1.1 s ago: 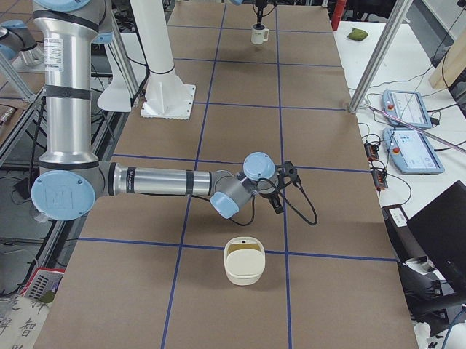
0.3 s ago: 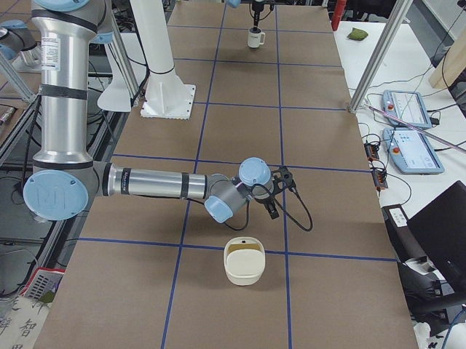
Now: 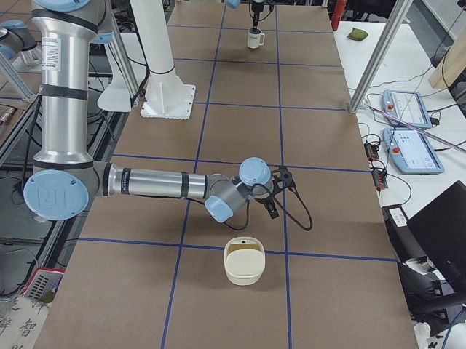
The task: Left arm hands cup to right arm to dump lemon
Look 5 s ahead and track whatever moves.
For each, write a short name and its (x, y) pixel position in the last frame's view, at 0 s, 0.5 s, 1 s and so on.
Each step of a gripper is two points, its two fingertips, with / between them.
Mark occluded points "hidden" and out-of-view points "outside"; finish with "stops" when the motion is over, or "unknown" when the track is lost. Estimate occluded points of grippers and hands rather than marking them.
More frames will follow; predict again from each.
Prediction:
robot's left gripper: (254, 32)/(254, 32) (253, 33)/(253, 33) (257, 24)/(256, 29) (262, 7)/(260, 14) (266, 2)/(265, 7) outside/(267, 5) outside/(266, 1) outside/(261, 0) outside outside outside
robot's right gripper: (263, 192)/(273, 212) (264, 192)/(273, 212) (264, 194)/(274, 215) (264, 201)/(275, 223) (247, 209)/(257, 233) (234, 218)/(243, 242) (234, 218)/(242, 243) (233, 215)/(241, 240) (233, 214)/(242, 238) (231, 217)/(241, 240) (229, 219)/(239, 243)

